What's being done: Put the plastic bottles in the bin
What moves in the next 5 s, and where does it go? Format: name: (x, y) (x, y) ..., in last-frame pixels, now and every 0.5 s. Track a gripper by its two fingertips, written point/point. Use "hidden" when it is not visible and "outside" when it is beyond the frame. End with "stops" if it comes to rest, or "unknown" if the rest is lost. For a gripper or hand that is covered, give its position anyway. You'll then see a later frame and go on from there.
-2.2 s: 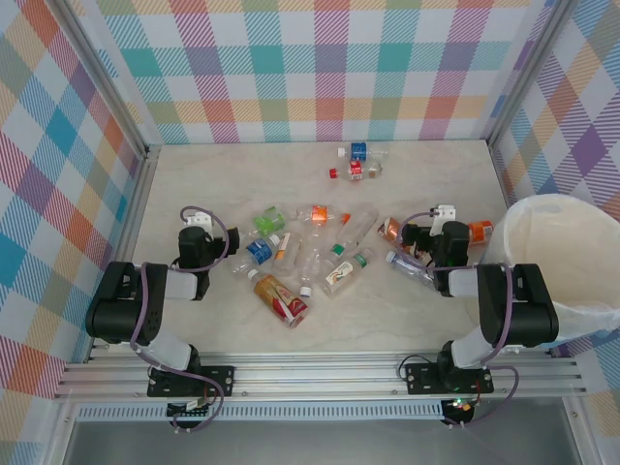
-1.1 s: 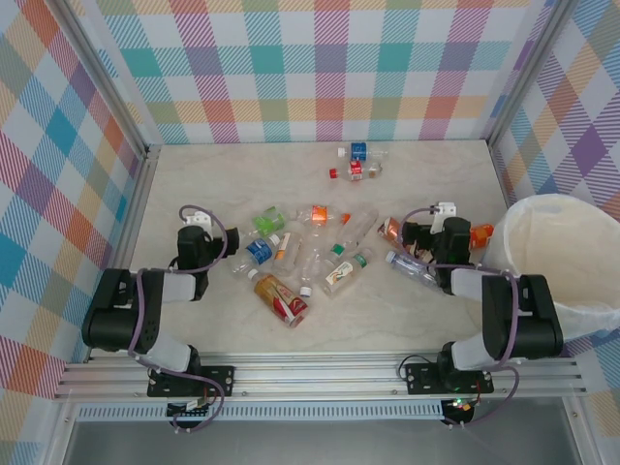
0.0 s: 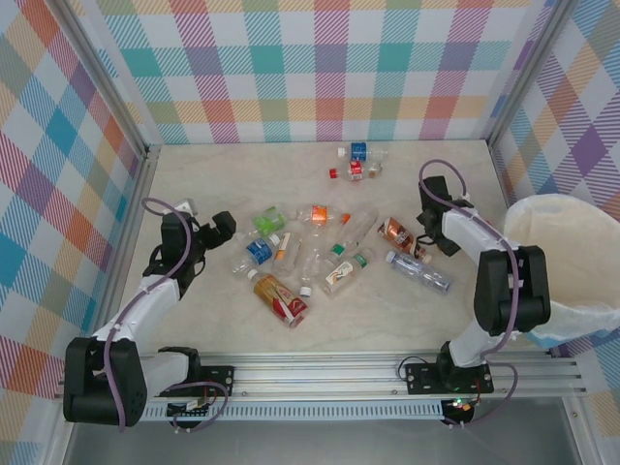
orange-label bottle with gold cap: hidden hidden (449, 195) (491, 189) (557, 179) (547, 226) (537, 273) (532, 294) stops
clear bluish bottle: (420, 272) (420, 272) (420, 272) (420, 272) (420, 272) (420, 272) (420, 272) (420, 272) (420, 280) (419, 286) (418, 278)
robot's left gripper: (199, 231)/(227, 218) (199, 232)/(228, 218) (201, 231)/(228, 218) (209, 233)/(234, 218) (214, 231)/(236, 215) (215, 233)/(236, 216) (215, 236)/(235, 218) (214, 240)/(234, 219) stops
robot's right gripper: (434, 222)/(453, 243) (437, 235)/(449, 252) (434, 222)/(444, 231) (436, 174)/(450, 181) (518, 210)/(533, 221) (523, 228)/(545, 248) (479, 204)/(511, 222) (394, 234)/(426, 230) (391, 269)/(420, 262) (397, 277)/(417, 271) (396, 257)/(414, 253)

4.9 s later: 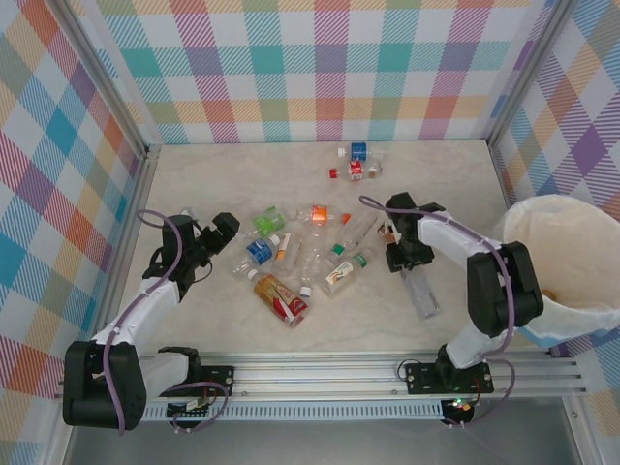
clear bluish bottle: (418, 287) (420, 243) (452, 190) hidden hidden hidden hidden hidden hidden (508, 281) (508, 281)
gold and red tea bottle: (279, 298) (279, 298) (279, 298) (279, 298) (279, 298) (279, 298) (279, 298) (280, 297) (283, 293) (289, 268) (321, 224)
robot's left gripper: (215, 243)/(234, 222) (212, 253)/(230, 228) (218, 271)/(239, 245) (229, 283)/(250, 257) (234, 292)/(255, 265) (241, 300)/(263, 274) (249, 295)/(269, 271) (257, 293)/(274, 273) (264, 285)/(277, 270) (270, 254)/(284, 248) (316, 196)/(330, 201)
robot's right gripper: (397, 268)/(415, 263) (402, 210)/(422, 207) (463, 150)/(493, 147) (547, 151)/(583, 156) (560, 197)/(588, 207) (539, 219)/(576, 236) (500, 202)/(545, 221) (450, 192)/(483, 193) (402, 211)/(423, 198) (352, 213)/(376, 206) (310, 237)/(329, 230)

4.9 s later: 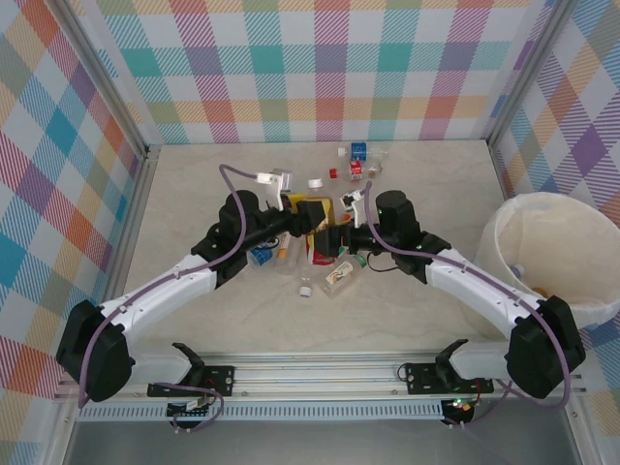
gold and red tea bottle: (320, 225) (330, 221) (348, 211) (364, 202) (463, 183) (529, 171) hidden hidden hidden hidden hidden
robot's left gripper: (313, 199)/(327, 203) (326, 195)/(338, 200) (322, 195)/(339, 199) (276, 200)/(303, 195) (220, 229)/(247, 210) (217, 230)/(241, 209) (207, 233)/(231, 211) (212, 241)/(237, 222) (227, 243)/(250, 225) (234, 256)/(257, 240) (241, 266)/(269, 255)
robot's right gripper: (310, 238)/(329, 230) (312, 235)/(325, 226) (320, 230)/(333, 225) (356, 208)/(376, 201) (449, 173)/(478, 172) (527, 187)/(559, 198) (546, 227)/(578, 246) (524, 217)/(566, 243) (480, 199)/(520, 214) (420, 196)/(445, 189) (352, 212)/(378, 199)

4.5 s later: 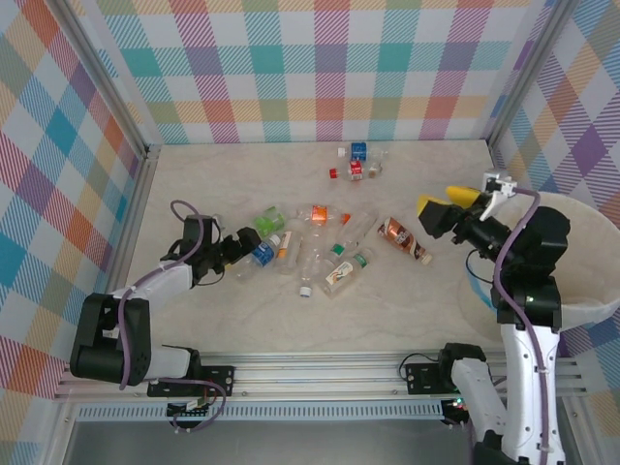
blue-label water bottle: (258, 257) (260, 257) (263, 258) (265, 256) (268, 246) (285, 224) (307, 202) (315, 197) (322, 195) (360, 191) (435, 184)
robot's left gripper: (234, 256)/(256, 240) (241, 265)/(269, 255) (237, 281)/(267, 276) (247, 275)/(271, 275) (254, 266)/(274, 266) (279, 245)/(294, 247) (308, 223)/(317, 224) (319, 225)/(326, 227) (320, 221)/(329, 224) (300, 217)/(319, 218) (265, 224)/(293, 218)
robot's right gripper: (421, 196)/(446, 188) (353, 212)/(379, 200) (347, 206)/(375, 191) (351, 205)/(381, 191) (353, 199)/(384, 187) (353, 188)/(383, 188) (316, 199)/(334, 197) (307, 196)/(317, 196) (309, 192)/(317, 193) (337, 189)/(352, 187) (423, 177)/(451, 173)

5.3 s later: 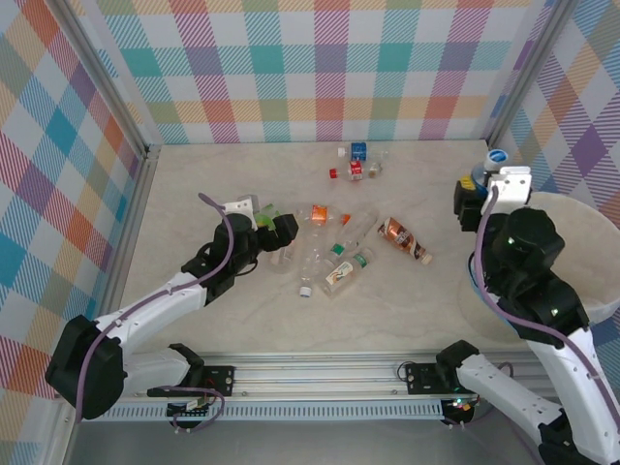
blue-label water bottle: (485, 186) (550, 199) (552, 218) hidden hidden hidden hidden hidden hidden (508, 260) (508, 260)
green-label bottle: (263, 220) (263, 220) (263, 220) (263, 220) (263, 220) (263, 220) (263, 220) (266, 219) (267, 217) (268, 204) (284, 195)
robot's left gripper: (263, 224)/(291, 218) (263, 228)/(292, 219) (255, 239)/(283, 227) (242, 239)/(269, 224) (232, 235)/(260, 220) (229, 231)/(259, 220) (238, 213)/(266, 224) (246, 224)/(262, 237) (248, 224)/(261, 233) (254, 212)/(267, 219) (264, 205)/(277, 209)
robot's right gripper: (468, 176)/(500, 176) (530, 188)/(560, 196) (542, 214)/(569, 226) (541, 215)/(571, 232) (522, 209)/(564, 231) (501, 200)/(544, 220) (458, 195)/(499, 199) (433, 203)/(464, 195) (429, 203)/(456, 194) (398, 203)/(419, 195) (344, 192)/(372, 193)

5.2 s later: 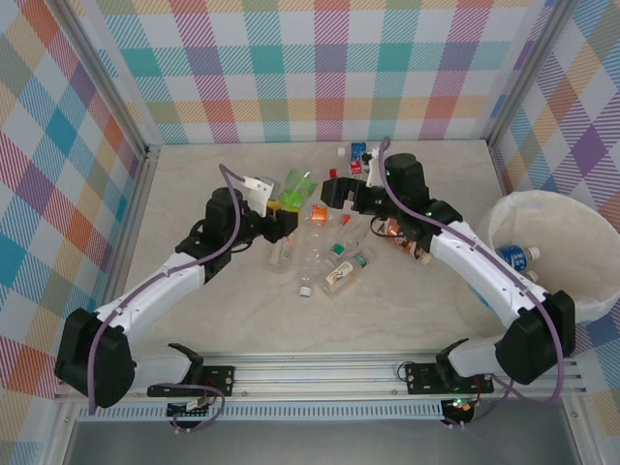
green-label bottle: (294, 194) (307, 190) (319, 191) (333, 197) (361, 197) (416, 189) hidden hidden hidden hidden hidden
robot's left gripper: (282, 203)/(296, 210) (297, 200)/(314, 207) (309, 208)/(324, 217) (307, 209)/(333, 225) (286, 209)/(318, 222) (247, 215)/(281, 211) (237, 239)/(268, 229) (253, 254)/(282, 246) (263, 259)/(287, 254) (265, 263)/(286, 258) (267, 267)/(286, 263)
robot's right gripper: (322, 189)/(348, 193) (308, 176)/(330, 180) (314, 174)/(332, 178) (326, 178)/(340, 181) (357, 178)/(375, 178) (427, 162)/(455, 156) (521, 158)/(558, 160) (545, 187)/(577, 193) (550, 216)/(585, 226) (512, 207)/(560, 222) (442, 190)/(479, 195)

